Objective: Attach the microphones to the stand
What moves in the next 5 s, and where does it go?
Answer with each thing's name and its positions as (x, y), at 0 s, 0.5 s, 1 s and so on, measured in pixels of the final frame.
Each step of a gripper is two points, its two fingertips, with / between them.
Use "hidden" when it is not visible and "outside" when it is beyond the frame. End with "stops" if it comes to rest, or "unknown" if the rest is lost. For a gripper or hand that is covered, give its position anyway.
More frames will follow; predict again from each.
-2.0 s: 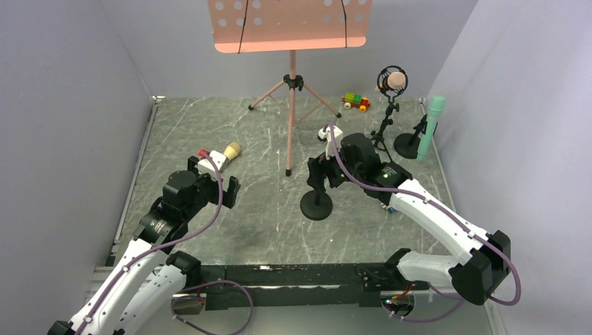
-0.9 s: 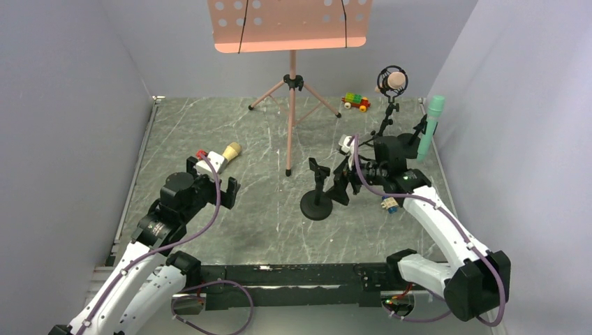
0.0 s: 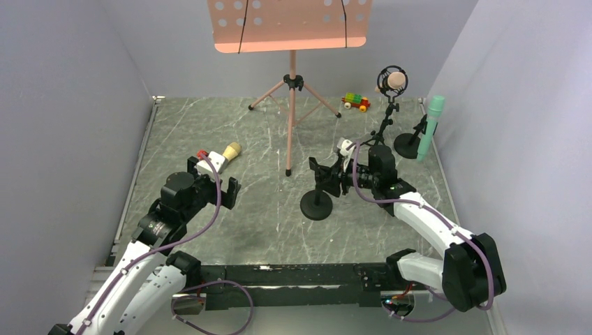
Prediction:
black round-base microphone stand: (316, 192) (321, 190) (329, 188) (327, 195) stops
robot's left gripper: (214, 171)/(239, 185) (214, 171)/(239, 185) (214, 172)/(240, 185) (215, 172)/(240, 186) (214, 172)/(239, 185) (214, 172)/(239, 185) (214, 172)/(239, 185) (214, 172)/(239, 185) (214, 172)/(239, 185) (214, 172)/(240, 185) (204, 159)/(228, 161)
robot's right gripper: (316, 185)/(320, 176) (322, 183)/(324, 177) (331, 184)/(329, 176) (334, 193)/(331, 177) (339, 190)/(348, 166) (328, 194)/(339, 173) (325, 185)/(327, 180) (321, 191)/(320, 185) (322, 191)/(322, 185) (324, 196)/(327, 172) (350, 188)/(360, 164)

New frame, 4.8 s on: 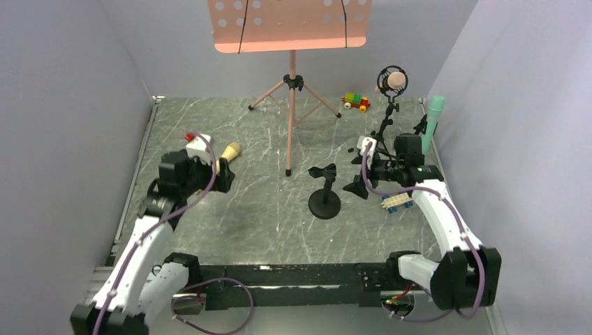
yellow microphone: (216, 167) (216, 167) (218, 168) (219, 168) (219, 169) (221, 176) (234, 165) (235, 177) (235, 182) (235, 184) (240, 182)
robot's left gripper: (208, 169)/(233, 175) (214, 145)/(234, 151) (223, 151)/(238, 161) (225, 155)/(237, 163) (226, 157)/(234, 162) (228, 161)/(237, 166) (233, 147)/(243, 154) (234, 160)/(243, 168) (234, 166)/(242, 174) stops
robot's right gripper: (343, 188)/(351, 163) (358, 190)/(370, 168) (361, 190)/(375, 168) (362, 191)/(376, 170) (363, 192)/(376, 171) (363, 195)/(375, 173) (368, 188)/(377, 162) (344, 189)/(344, 160) (331, 182)/(331, 155) (327, 187)/(328, 163) (327, 180)/(327, 169)

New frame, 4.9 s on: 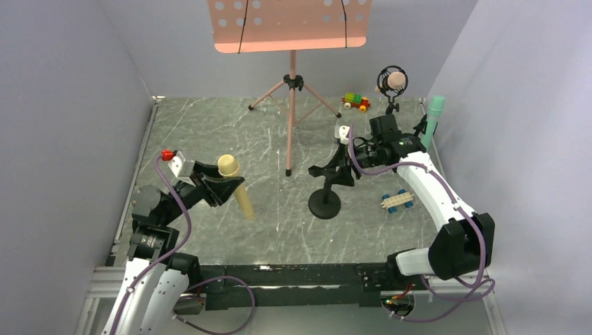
yellow microphone: (236, 185) (255, 173) (282, 148) (300, 141) (308, 142) (310, 147) (310, 153) (310, 158) (311, 162) (311, 166) (314, 168)
robot's left gripper: (235, 168)/(243, 176) (243, 159)/(250, 168) (284, 129)/(291, 138) (306, 124)/(313, 133) (311, 126)/(318, 136) (312, 134)/(318, 143) (314, 138)/(320, 147) (312, 145)/(319, 154) (314, 150)/(320, 159) (313, 155)/(319, 164) (317, 157)/(322, 166)

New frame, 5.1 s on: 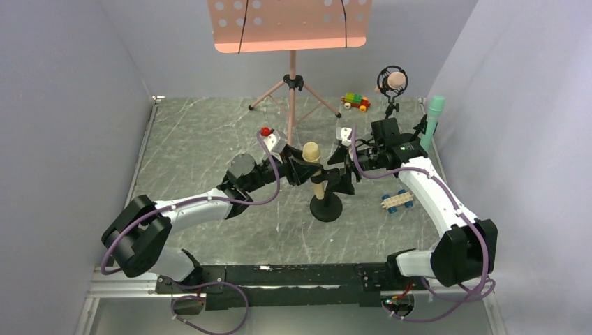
yellow microphone: (314, 168) (314, 168) (314, 168) (314, 168) (315, 168) (315, 165) (318, 160) (328, 127) (332, 105) (336, 99) (337, 97)
black round-base microphone stand: (327, 197) (327, 197) (327, 197) (327, 197) (327, 197) (327, 196) (329, 192) (334, 161) (335, 142) (334, 135) (333, 133)
robot's left gripper: (317, 158)/(323, 166) (311, 158)/(324, 176) (264, 156)/(283, 179) (233, 175)/(256, 196) (229, 180)/(251, 201) (228, 181)/(250, 202) (228, 181)/(250, 202) (223, 179)/(246, 199) stops
robot's right gripper: (326, 189)/(327, 164) (327, 187)/(329, 162) (350, 168)/(359, 142) (344, 201)/(352, 177) (328, 196)/(332, 175) (325, 187)/(327, 178) (329, 180)/(330, 176) (338, 145)/(342, 142) (333, 126)/(337, 125) (333, 122)/(338, 121) (325, 120)/(343, 117)

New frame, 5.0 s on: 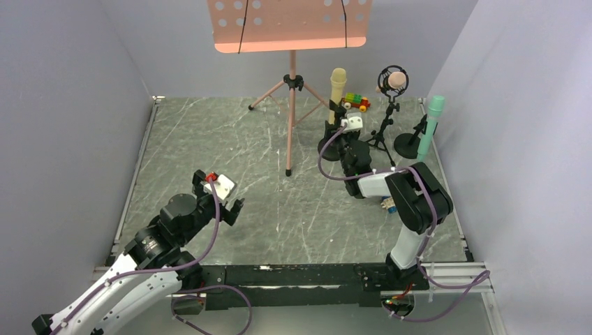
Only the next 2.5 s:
robot's left gripper: (219, 179)/(243, 198) (216, 178)/(241, 197) (198, 149)/(226, 154) (176, 143)/(208, 148) (181, 148)/(212, 154) (181, 150)/(212, 155)
robot's right gripper: (325, 121)/(343, 118) (335, 125)/(363, 119) (373, 137)/(404, 124) (413, 119)/(450, 119) (409, 128)/(443, 132) (409, 127)/(443, 131)

